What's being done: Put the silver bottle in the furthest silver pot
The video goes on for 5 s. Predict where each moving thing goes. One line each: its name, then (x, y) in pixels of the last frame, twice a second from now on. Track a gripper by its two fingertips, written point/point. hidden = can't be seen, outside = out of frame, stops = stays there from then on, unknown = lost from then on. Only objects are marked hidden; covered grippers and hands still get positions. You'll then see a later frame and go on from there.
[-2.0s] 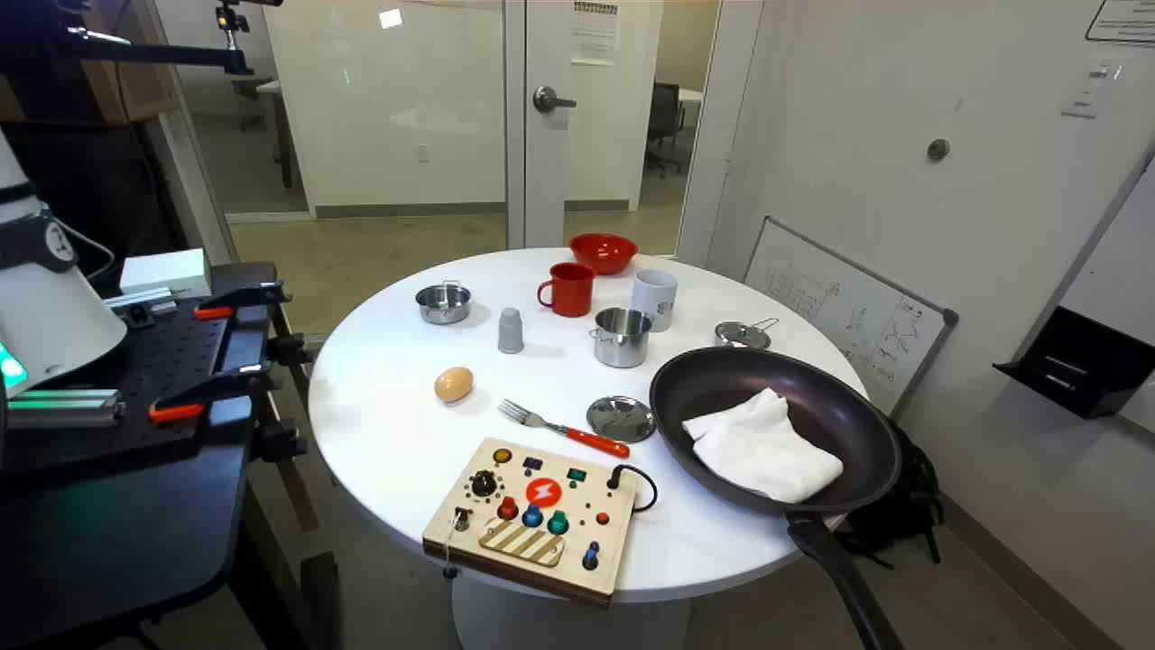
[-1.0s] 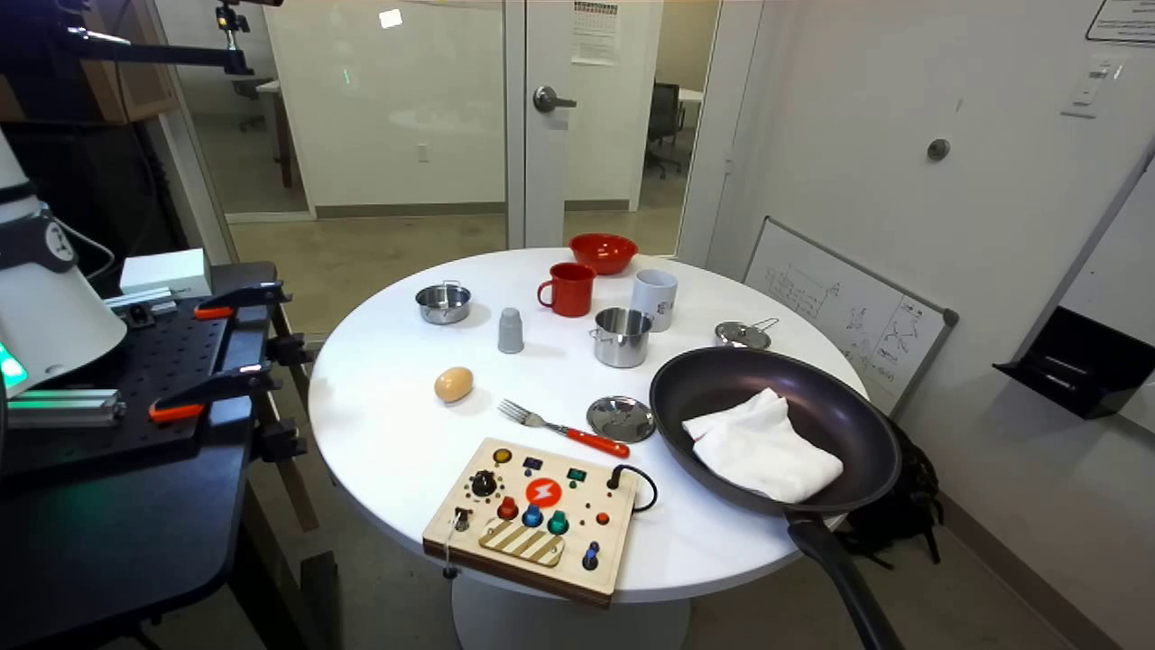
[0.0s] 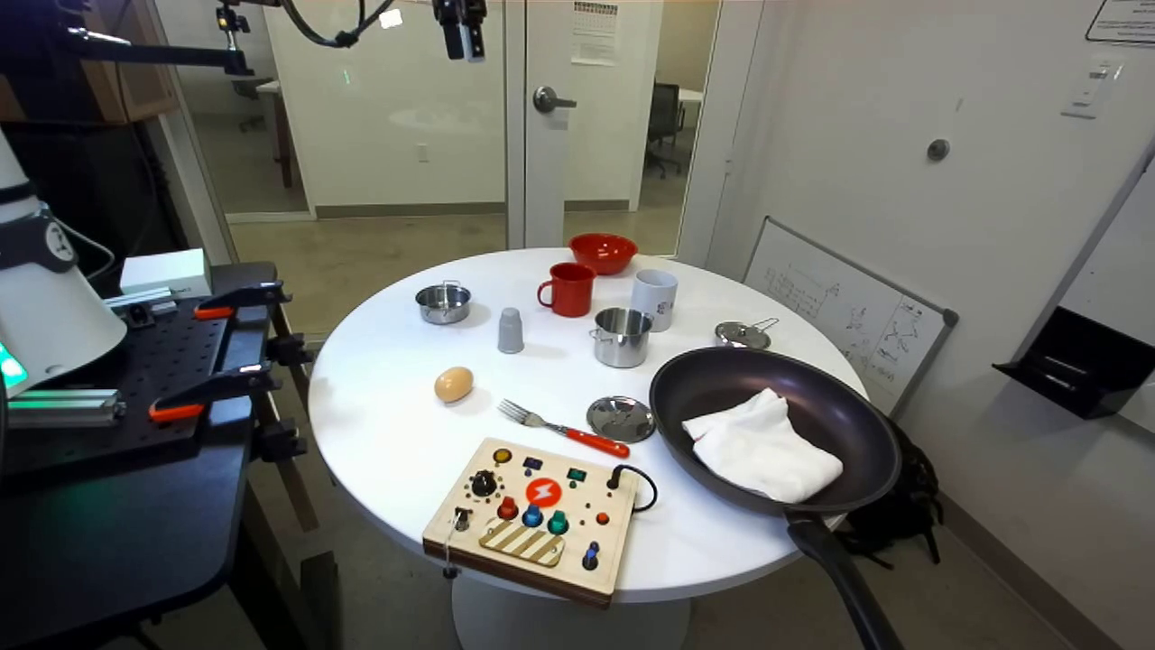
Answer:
gripper: (485, 61)/(462, 61) (503, 150)/(475, 139) (498, 211)/(471, 189) (509, 243)/(486, 218) (507, 270)/(492, 247) (499, 272)/(490, 254) (516, 286)/(502, 266) (522, 305)/(506, 283) (519, 315)/(502, 292) (515, 325)/(497, 300) (509, 329)/(491, 303)

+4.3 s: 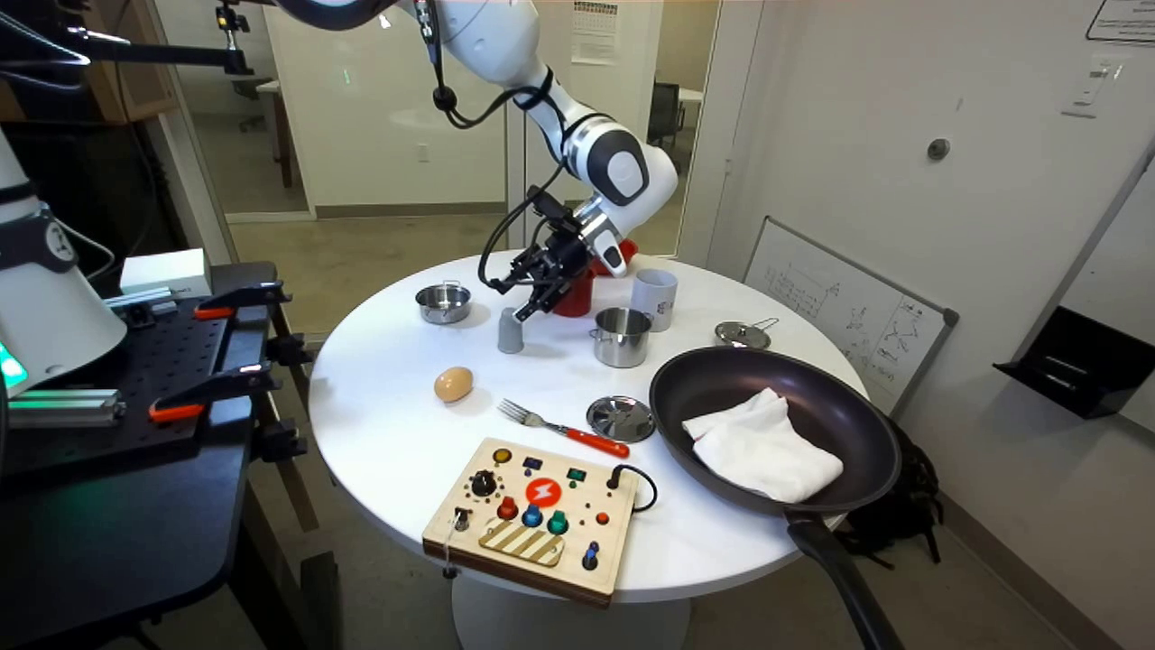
grey shaker bottle: (511, 330) (511, 330) (511, 330) (511, 330) (511, 330) (511, 330) (511, 330) (507, 328) (507, 300) (532, 281) (556, 266)
gripper: (516, 322)/(498, 297) (512, 328)/(494, 302) (509, 332)/(491, 306) (515, 337)/(496, 310) (517, 340)/(497, 314) (516, 341)/(497, 316) (506, 338)/(497, 326) (504, 336)/(495, 324) (504, 306)/(495, 295) (527, 275)/(517, 265) (552, 270)/(543, 262)

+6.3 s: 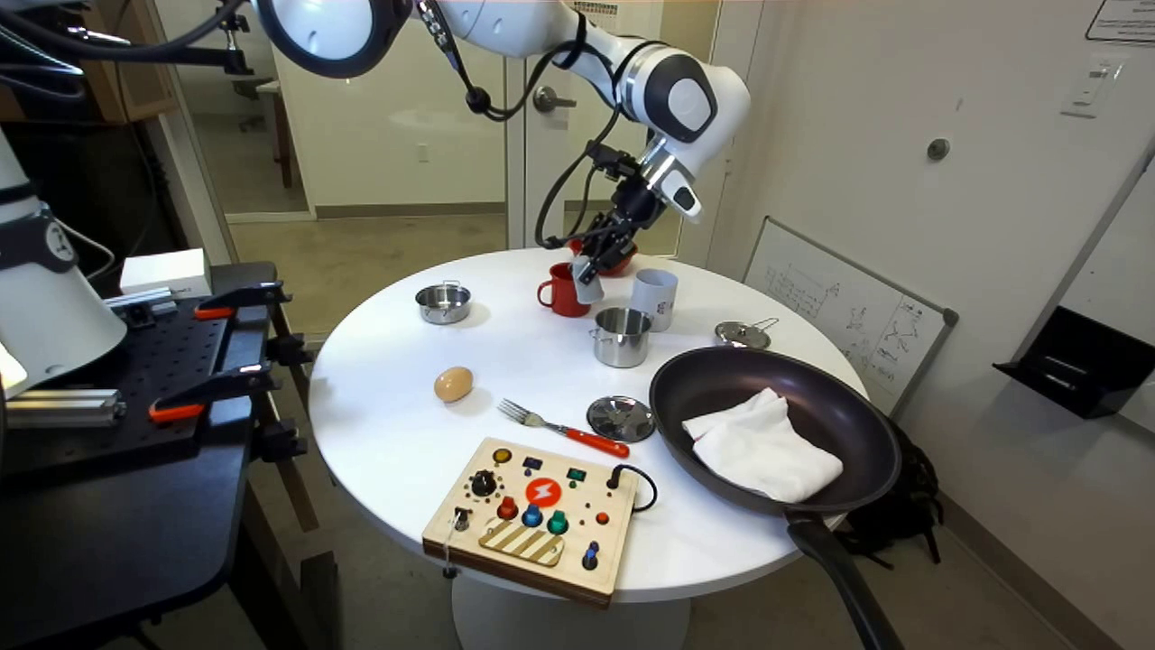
grey shaker bottle: (587, 282) (592, 282) (597, 282) (603, 283) (609, 286) (613, 287) (615, 287) stops
gripper: (582, 284)/(574, 275) (591, 288)/(584, 278) (596, 283)/(588, 274) (600, 289)/(593, 280) (606, 293)/(600, 285) (607, 293)/(603, 285) (608, 292)/(607, 285) (606, 290)/(606, 284) (604, 289)/(607, 284) (613, 290)/(616, 285) (613, 291)/(616, 286)

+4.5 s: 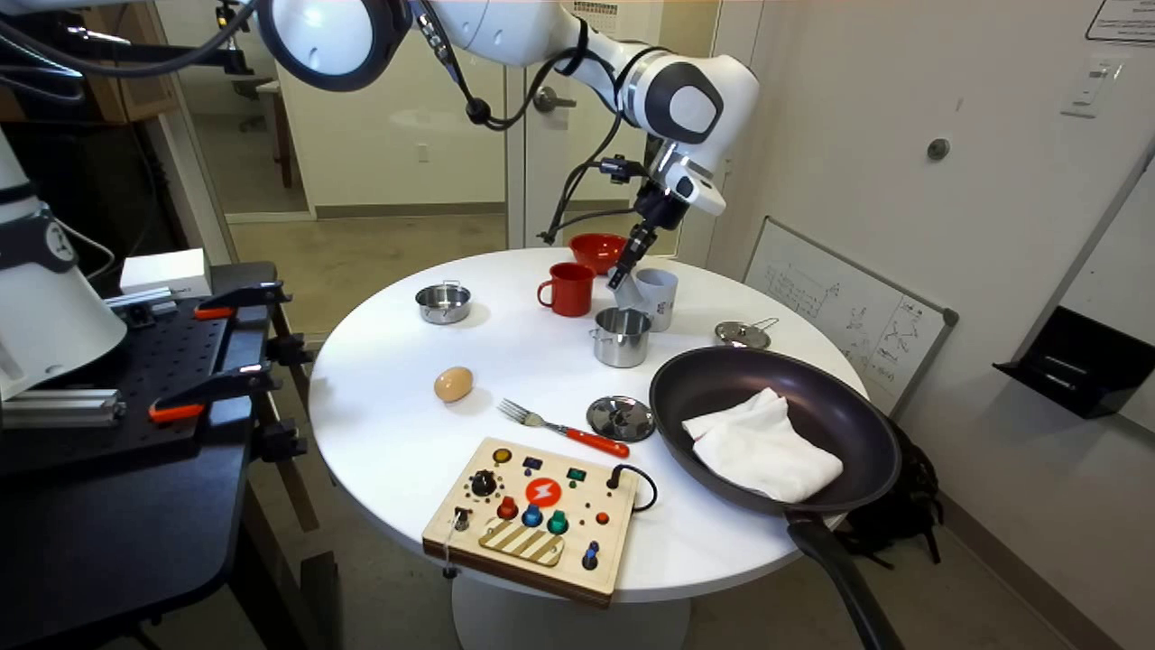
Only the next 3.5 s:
grey shaker bottle: (624, 289) (624, 289) (620, 320) (620, 331) stops
gripper: (613, 290)/(616, 285) (613, 291)/(616, 286) (613, 290)/(617, 285) (614, 287)/(622, 278) (613, 285)/(620, 275) (621, 257)/(626, 246) (615, 217)/(618, 208) (609, 203)/(603, 192)

